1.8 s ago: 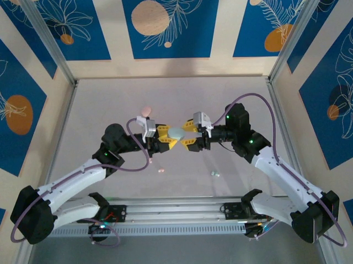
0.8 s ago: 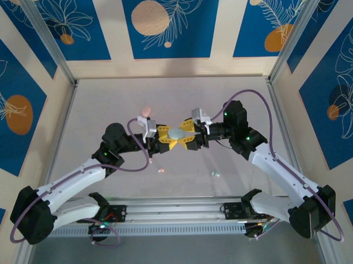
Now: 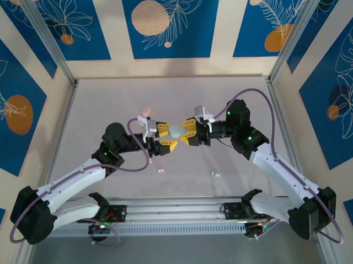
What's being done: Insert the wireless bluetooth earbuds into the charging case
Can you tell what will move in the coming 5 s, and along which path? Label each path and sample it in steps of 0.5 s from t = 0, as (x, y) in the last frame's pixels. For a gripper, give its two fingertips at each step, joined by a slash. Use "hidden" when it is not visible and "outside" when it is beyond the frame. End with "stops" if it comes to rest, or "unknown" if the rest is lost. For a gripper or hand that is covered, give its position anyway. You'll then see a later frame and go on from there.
robot's left gripper: (175, 131)/(177, 142) (175, 130)/(177, 141) (175, 130)/(177, 140) (175, 129)/(177, 141) (176, 129)/(178, 141) (176, 131)/(177, 139) (176, 132)/(177, 139) (176, 133)/(177, 139) (175, 130)/(176, 136) (172, 128)/(175, 134) (172, 128)/(174, 134)
robot's right gripper: (180, 136)/(180, 129) (180, 136)/(180, 129) (180, 136)/(180, 129) (180, 137)/(180, 129) (180, 137)/(179, 130) (179, 138)/(179, 130) (180, 137)/(181, 126) (179, 128)/(182, 118) (183, 123)/(188, 115) (216, 128)/(221, 132) (215, 162)/(220, 166)

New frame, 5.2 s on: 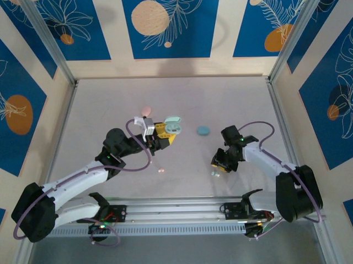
mint green earbud: (217, 174) (217, 174) (217, 174) (217, 175) (217, 175) (217, 175) (217, 175) (201, 155) (194, 145) (189, 137) (190, 133)
robot's right gripper: (214, 165)/(220, 168) (213, 165)/(219, 168) (216, 168)/(220, 170) (215, 171)/(219, 173) (215, 171)/(219, 173) (215, 172)/(219, 173) (215, 171)/(219, 172) (200, 150)/(203, 152) (188, 135)/(188, 137) (187, 132)/(188, 134) (187, 129)/(187, 132)

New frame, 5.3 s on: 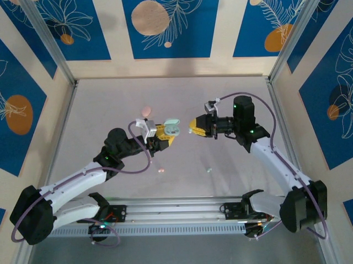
mint green earbud: (190, 130) (173, 129) (169, 130) (168, 130) (169, 130) (168, 130) (166, 129) stops
robot's right gripper: (189, 126)/(189, 128) (171, 125)/(172, 125) (166, 126)/(168, 127) (166, 124)/(167, 125) (168, 126)/(171, 126) (170, 128)/(175, 129) (214, 128)/(220, 131) (203, 155)/(211, 158) (202, 162)/(210, 164) (204, 169)/(212, 171) (201, 170)/(209, 172)

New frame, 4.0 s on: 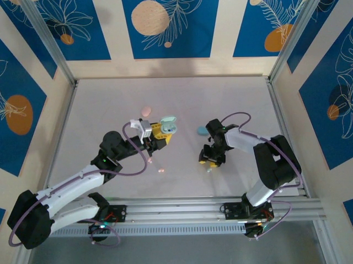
mint green charging case: (168, 125) (169, 126) (169, 126) (169, 126) (169, 126) (169, 126) (169, 126) (169, 126) (169, 126) (171, 128) (175, 132)
mint green earbud: (165, 128) (165, 128) (166, 129) (166, 129) (166, 129) (166, 129) (166, 129) (166, 129) (166, 129) (168, 131) (171, 134)
mint green earbud: (209, 170) (209, 171) (208, 172) (208, 173) (207, 173) (205, 176) (204, 177) (204, 175) (204, 173) (201, 163) (196, 147)
robot's left gripper: (167, 128)/(170, 133) (168, 128)/(171, 134) (168, 128)/(171, 134) (168, 128)/(171, 134) (168, 128)/(171, 134) (168, 128)/(171, 134) (168, 128)/(171, 134) (168, 128)/(171, 134) (168, 128)/(171, 134) (169, 129)/(172, 135) (173, 134)/(176, 139)
robot's right gripper: (202, 163)/(210, 165) (204, 169)/(212, 172) (202, 169)/(209, 172) (206, 165)/(212, 168) (203, 167)/(208, 169) (201, 170)/(207, 172) (202, 173)/(207, 175) (203, 174)/(207, 175) (204, 171)/(207, 172) (202, 156)/(205, 157) (197, 139)/(201, 140)

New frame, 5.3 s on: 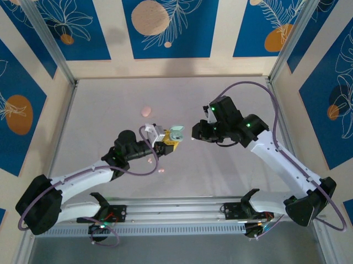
mint green earbud: (193, 138) (188, 138) (183, 138) (180, 138) (180, 138) (179, 137) (178, 136) stops
robot's right gripper: (193, 134)/(197, 135) (186, 133)/(190, 134) (182, 133)/(186, 133) (182, 134)/(186, 134) (180, 135)/(186, 135) (179, 134)/(185, 134) (181, 132)/(187, 133) (186, 120)/(194, 123) (199, 116)/(206, 121) (193, 116)/(200, 122) (175, 118)/(183, 123)

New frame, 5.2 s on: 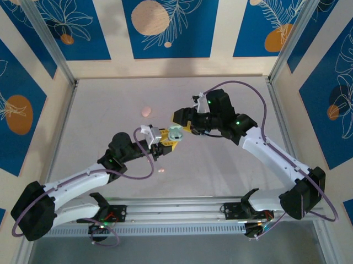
mint green charging case: (175, 134) (175, 133) (174, 130) (180, 130) (187, 129) (192, 129) (188, 130) stops
robot's left gripper: (174, 134)/(177, 141) (173, 132)/(176, 138) (173, 129)/(176, 135) (173, 128)/(176, 134) (172, 125)/(178, 137) (156, 122)/(168, 134) (151, 124)/(164, 134) (147, 126)/(160, 134) (142, 119)/(156, 124) (139, 113)/(152, 117) (143, 110)/(154, 113)
robot's right gripper: (171, 120)/(179, 126) (174, 125)/(182, 130) (174, 126)/(177, 131) (173, 127)/(175, 131) (176, 126)/(177, 128) (194, 130)/(196, 134) (185, 128)/(188, 131) (183, 127)/(189, 131) (188, 125)/(197, 130) (192, 125)/(201, 129) (195, 131)/(204, 135)

